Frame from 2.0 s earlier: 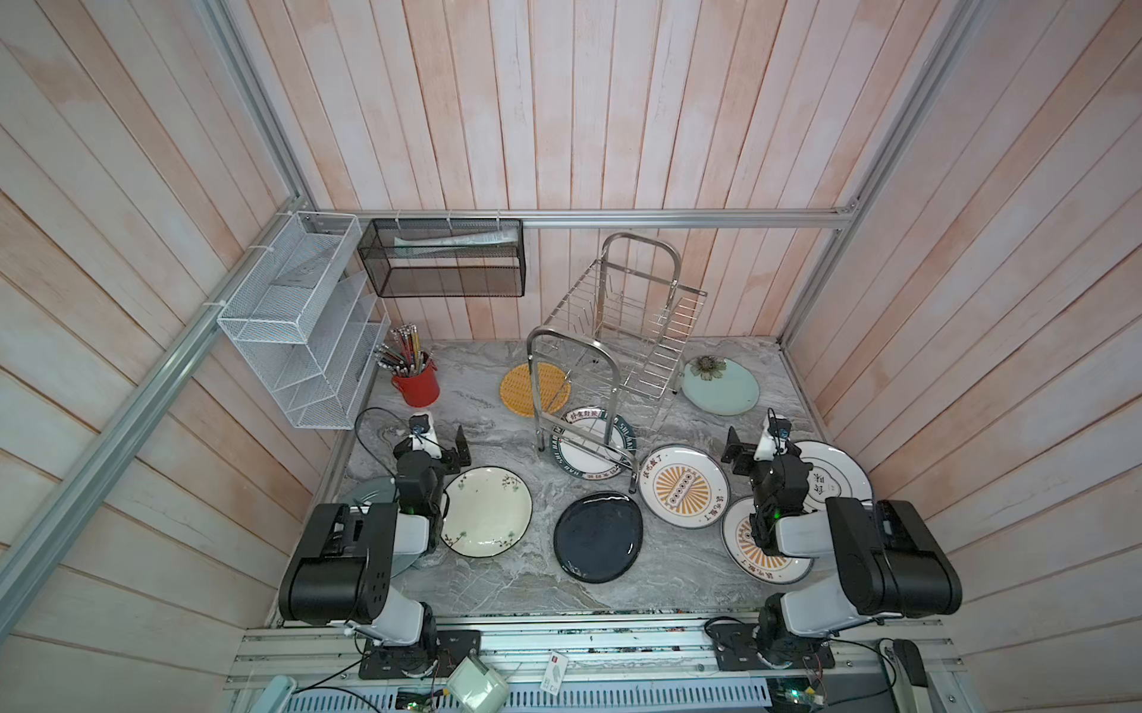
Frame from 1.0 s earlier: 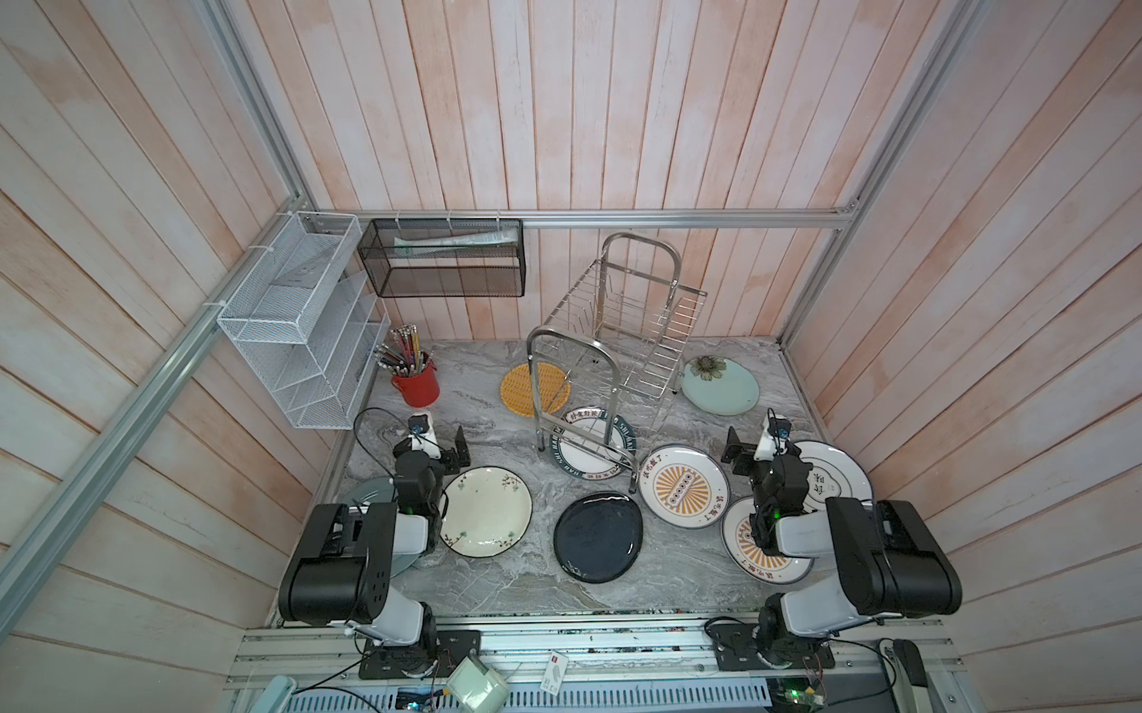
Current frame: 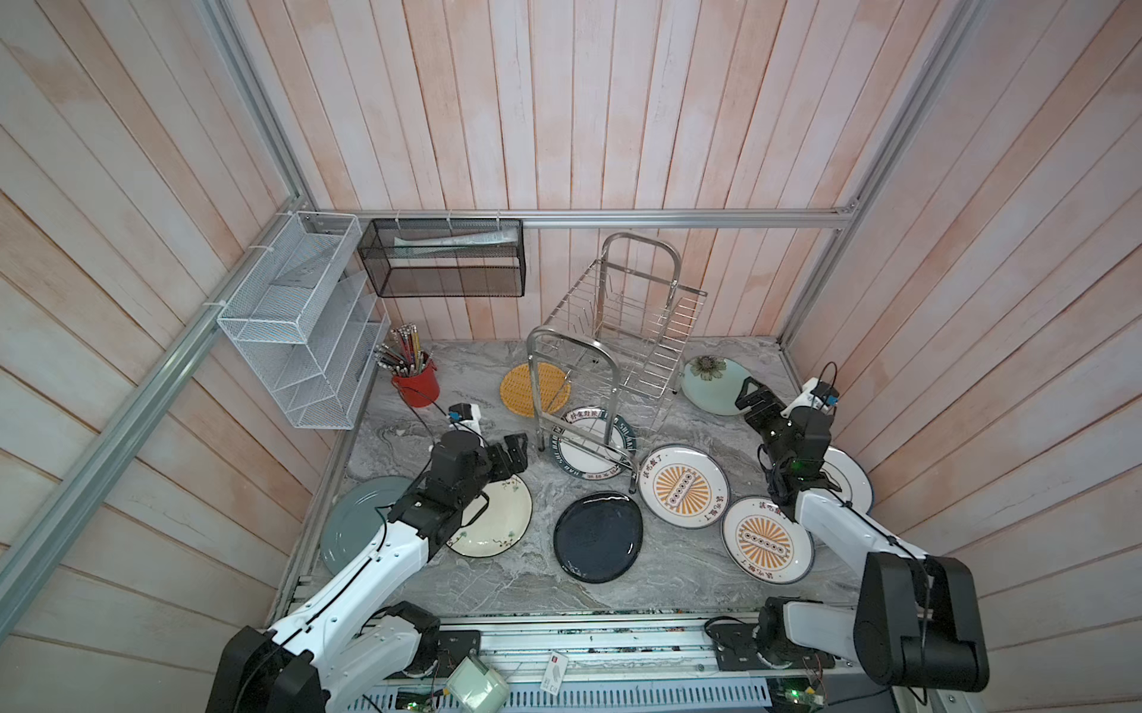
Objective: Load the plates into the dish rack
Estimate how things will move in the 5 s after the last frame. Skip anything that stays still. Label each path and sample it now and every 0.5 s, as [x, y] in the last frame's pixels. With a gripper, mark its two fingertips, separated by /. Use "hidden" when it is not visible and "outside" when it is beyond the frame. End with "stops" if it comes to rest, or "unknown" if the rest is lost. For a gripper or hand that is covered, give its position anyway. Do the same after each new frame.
yellow woven plate: [535, 389] [535, 389] [535, 389] [535, 389] [535, 389] [535, 388] [534, 386] [534, 381] [534, 376] [537, 373] [489, 383]
robot's left gripper: [483, 445]/[522, 435] [540, 454]/[549, 449] [547, 430]/[549, 426] [547, 423]/[549, 419] [510, 400]/[511, 395] [481, 415]/[484, 405] [474, 435]/[486, 414] [481, 410]/[495, 389] [500, 399]/[510, 383] [515, 385]/[517, 381] [473, 397]/[474, 395]
robot's right gripper: [750, 378]/[777, 403] [716, 403]/[741, 425] [708, 406]/[732, 427] [701, 395]/[729, 413] [681, 371]/[714, 380] [663, 359]/[683, 358] [668, 370]/[676, 368] [678, 381]/[683, 379] [687, 385]/[691, 383] stops

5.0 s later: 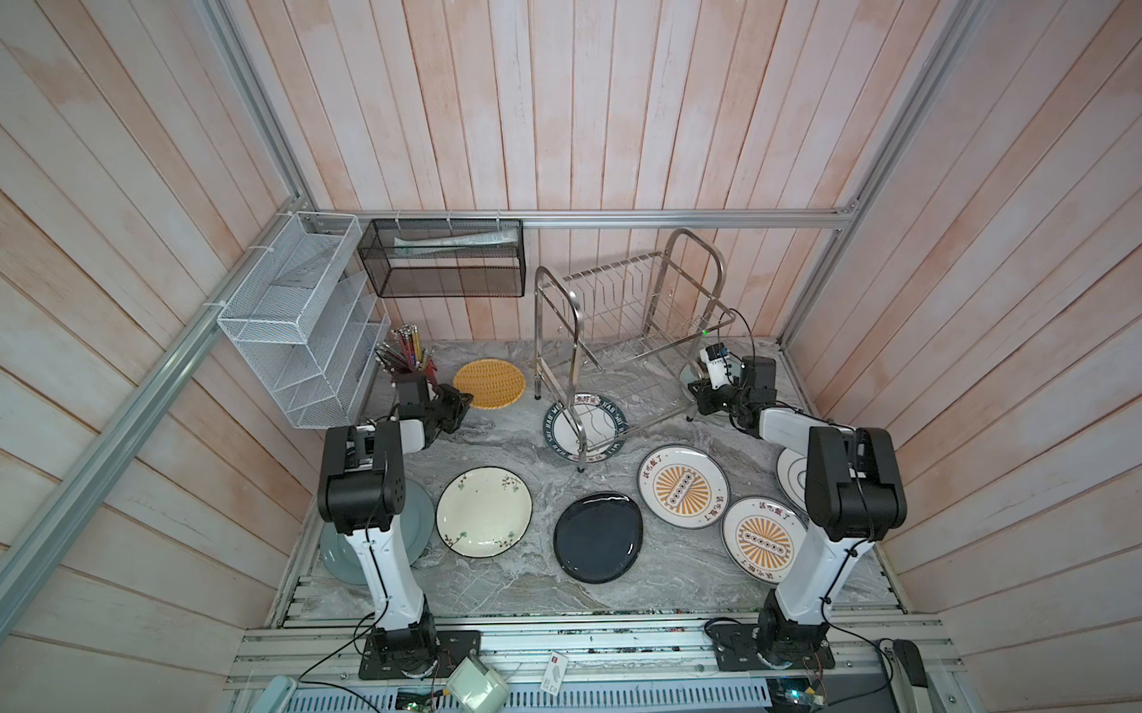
yellow woven plate: [489, 383] [466, 415] [459, 422] [454, 421] [471, 414] [530, 416] [569, 419] [584, 417] [589, 408] [594, 394] [648, 289]
robot's left gripper: [473, 397]/[474, 395] [448, 430]/[449, 428] [440, 435]/[440, 433] [439, 443]/[439, 441] [422, 427]/[423, 425] [488, 421]/[489, 420] [541, 427]/[542, 427] [552, 422]/[553, 422] [554, 420]/[554, 419] [540, 425]/[553, 416] [475, 408]/[506, 411]
robot's right gripper: [688, 385]/[692, 384] [669, 390]/[673, 389] [660, 399]/[665, 398] [653, 405]/[669, 403] [659, 383]/[694, 380] [652, 389]/[684, 391] [624, 399]/[642, 400] [617, 409]/[624, 411] [621, 416]/[623, 417] [628, 400]/[630, 401] [680, 305]/[684, 307]

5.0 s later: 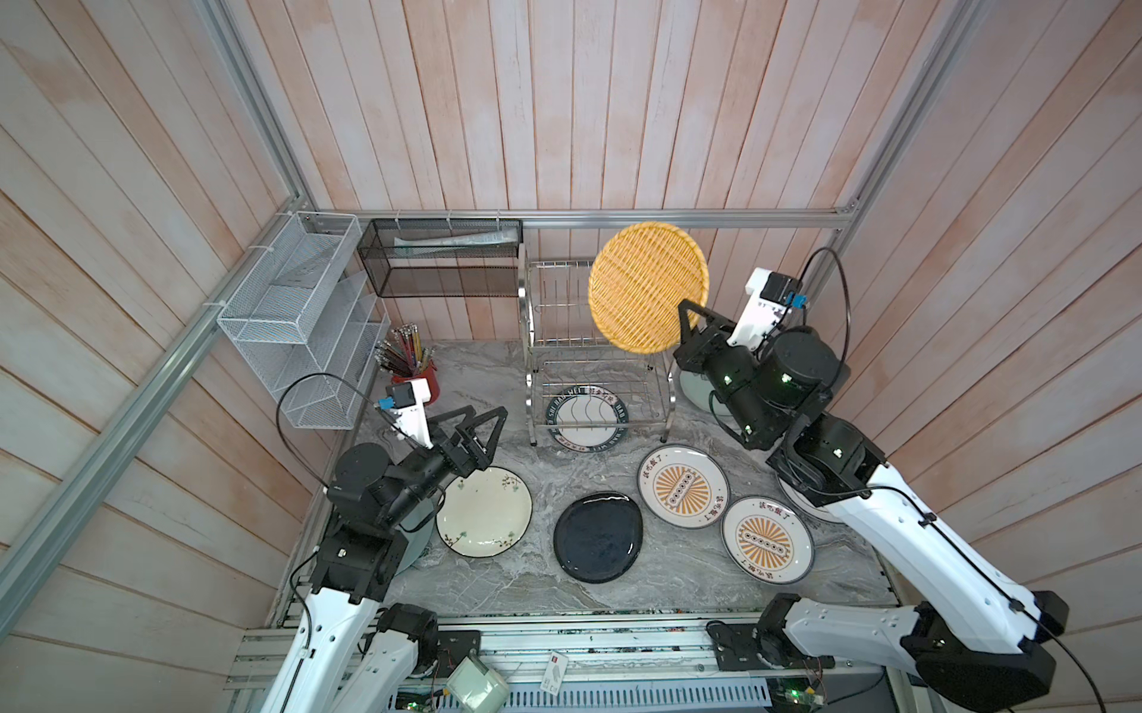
yellow woven plate: [648, 289] [673, 242] [678, 258] hidden hidden hidden hidden [671, 289] stops
robot's left gripper: [475, 408]/[506, 411] [441, 445]/[481, 444] [441, 457]/[481, 457] stops
robot's right gripper: [681, 305]/[684, 306] [692, 248]/[697, 249] [692, 259]/[696, 259] [682, 270]/[686, 270] [677, 278]/[681, 278] [677, 281]/[681, 281] [676, 284]/[680, 284] [675, 290]/[685, 290] [671, 289]/[683, 287] [673, 292]/[687, 289] [665, 281]/[696, 276]

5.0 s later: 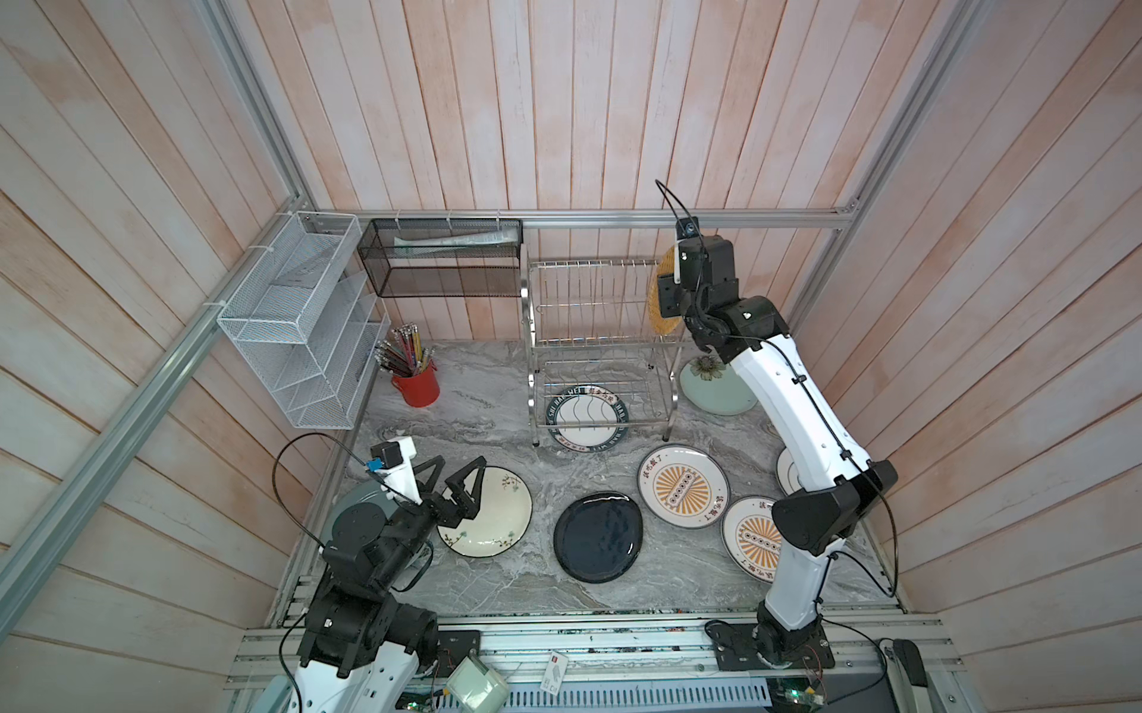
cream floral plate: [484, 512] [484, 512] [484, 512] [484, 512] [485, 509] [492, 495] [494, 483] [494, 475] [488, 486] [479, 498] [485, 488]
robot's left gripper: [444, 458]/[484, 460] [445, 458]/[485, 460] [464, 484]/[498, 472] [459, 549]/[484, 512] [466, 565]/[484, 526] [485, 535]/[487, 514] [480, 534]/[480, 523] [485, 516]/[485, 513] [475, 523]/[475, 521] [463, 530]/[464, 528] [462, 521]/[463, 519]
robot's right gripper: [665, 281]/[696, 276] [658, 273]/[704, 266] [658, 381]/[705, 371] [645, 448]/[683, 437] [641, 469]/[674, 458] [625, 475]/[654, 467] [621, 475]/[648, 469] [622, 481]/[649, 477] [630, 487]/[658, 482] [653, 462]/[683, 458] [651, 456]/[683, 454]

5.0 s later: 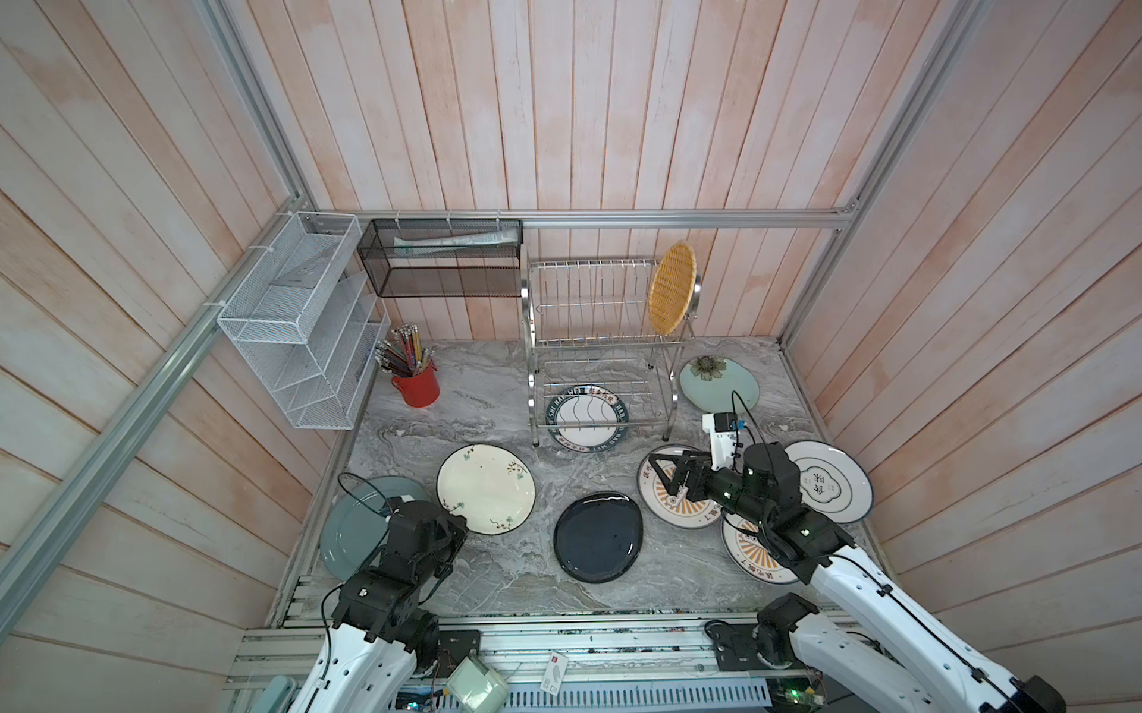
cream floral plate: [485, 488] [528, 458] [564, 453] [568, 456] [573, 459] [576, 460] [595, 442] [615, 360] [644, 274] [657, 255] [659, 263]
robot's left gripper: [462, 521]/[463, 519] [491, 487]/[492, 485] [522, 476]/[523, 475] [530, 478]/[531, 477] [530, 478]/[531, 478] [530, 476]/[534, 474] [496, 442]/[525, 446] [445, 461]/[489, 468] [457, 464]/[500, 474] [461, 464]/[502, 485] [465, 464]/[505, 487]
robot's right gripper: [651, 456]/[683, 454] [640, 451]/[665, 449] [615, 451]/[631, 446] [604, 447]/[610, 446] [609, 449]/[612, 450] [614, 451]/[615, 451] [633, 438]/[635, 438] [640, 355]/[642, 355] [670, 264]/[674, 264] [682, 239]/[686, 238] [676, 252]/[681, 252]

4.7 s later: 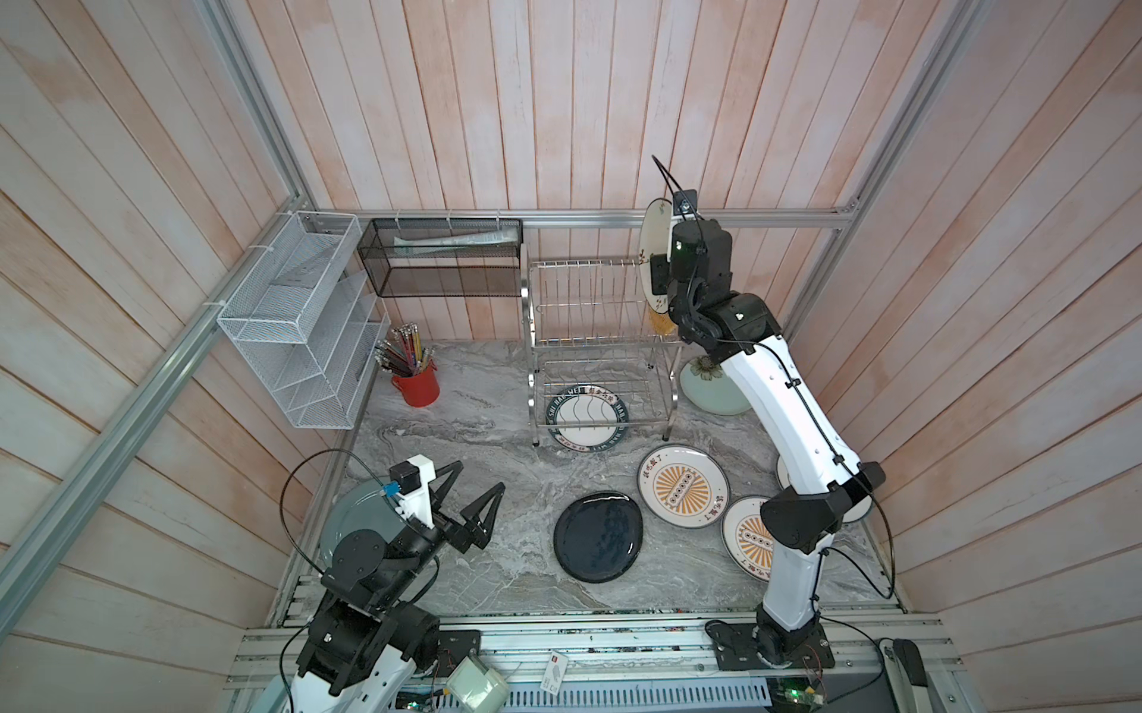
cream floral plate: [660, 255] [658, 268] [658, 277] [660, 278] hidden hidden hidden hidden hidden [658, 283] [658, 283]
robot's right gripper: [679, 245]/[683, 245] [673, 257]/[676, 256] [673, 267]/[677, 266] [674, 269]/[678, 268] [678, 261]/[682, 261] [667, 263]/[672, 262] [664, 270]/[668, 270] [664, 271]/[669, 271] [663, 268]/[683, 267] [656, 250]/[701, 250] [665, 339]/[720, 334]

